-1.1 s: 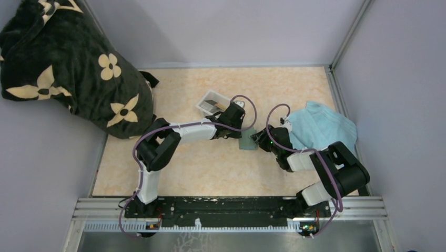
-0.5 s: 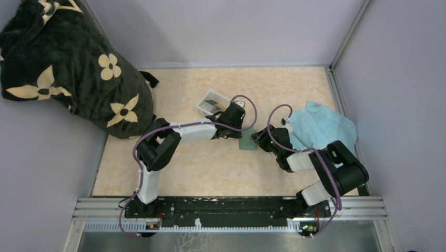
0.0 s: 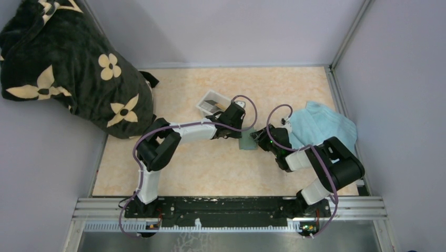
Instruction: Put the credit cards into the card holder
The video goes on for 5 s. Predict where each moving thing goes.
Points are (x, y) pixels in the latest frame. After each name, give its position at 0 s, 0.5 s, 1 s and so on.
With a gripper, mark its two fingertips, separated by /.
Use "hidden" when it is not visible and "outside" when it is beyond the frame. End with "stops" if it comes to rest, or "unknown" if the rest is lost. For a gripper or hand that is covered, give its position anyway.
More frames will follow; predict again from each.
robot's left gripper: (239, 136)/(240, 136) (239, 135)/(241, 135) (239, 135)/(241, 135) (239, 135)/(241, 135) (239, 135)/(241, 135) (240, 135)/(242, 135) (240, 135)/(242, 135) (241, 135)/(242, 135) (240, 134)/(242, 134) (237, 121)/(239, 122) (205, 131)/(224, 130)
robot's right gripper: (251, 134)/(256, 138) (250, 133)/(254, 137) (250, 134)/(254, 137) (250, 134)/(254, 137) (249, 133)/(253, 136) (250, 135)/(254, 138) (250, 135)/(254, 138) (251, 136)/(254, 138) (248, 134)/(255, 138) (256, 134)/(266, 137) (269, 126)/(283, 130)

